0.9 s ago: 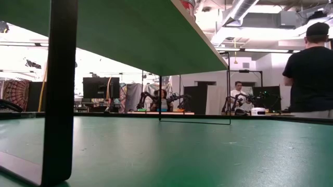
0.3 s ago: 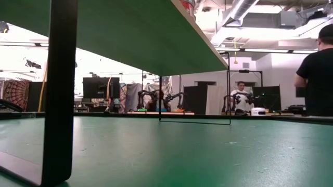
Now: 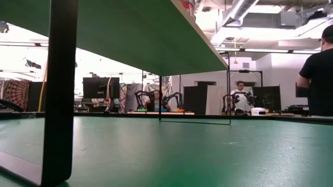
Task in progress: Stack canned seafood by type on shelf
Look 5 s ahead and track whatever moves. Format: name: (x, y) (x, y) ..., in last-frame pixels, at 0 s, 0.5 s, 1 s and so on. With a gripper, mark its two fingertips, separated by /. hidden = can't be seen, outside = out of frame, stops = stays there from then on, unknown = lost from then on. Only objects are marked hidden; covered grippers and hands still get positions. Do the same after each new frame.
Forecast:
robot's left gripper: outside outside outside outside outside outside outside outside (88, 1)/outside (88, 14)/outside (87, 20)/(86, 2)
robot's right gripper: outside outside outside outside outside outside outside (237, 6)/(239, 29) (244, 23)/(242, 41) (257, 25)/(254, 37) (263, 31)/(261, 40)

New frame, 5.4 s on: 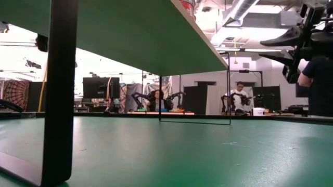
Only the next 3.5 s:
robot's left gripper: (85, 26)/(84, 12) (78, 25)/(76, 18) (67, 54)/(66, 52) (62, 70)/(61, 69) stops

